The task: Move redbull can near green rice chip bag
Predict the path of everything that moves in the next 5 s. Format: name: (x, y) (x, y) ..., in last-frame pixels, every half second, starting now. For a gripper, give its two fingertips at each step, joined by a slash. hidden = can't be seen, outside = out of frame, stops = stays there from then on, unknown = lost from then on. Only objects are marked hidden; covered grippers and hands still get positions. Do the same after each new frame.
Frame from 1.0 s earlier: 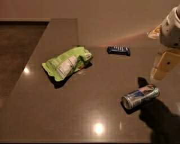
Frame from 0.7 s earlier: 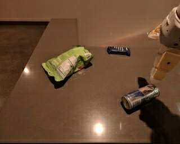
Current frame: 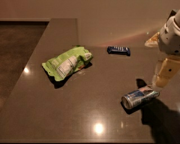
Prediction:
redbull can: (140, 97) (140, 97) (140, 97) (140, 97) (140, 97) (133, 91) (126, 85) (118, 80) (105, 77) (97, 75) (91, 74)
robot gripper: (145, 45)/(156, 89) (143, 57)/(160, 105) (140, 67)/(160, 118) (134, 73)/(153, 120) (130, 80)/(147, 117) (126, 77)/(137, 106) (121, 75)/(128, 96) (114, 73)/(118, 88) (102, 70)/(105, 84) (95, 69)/(97, 82) (90, 68)/(90, 80)

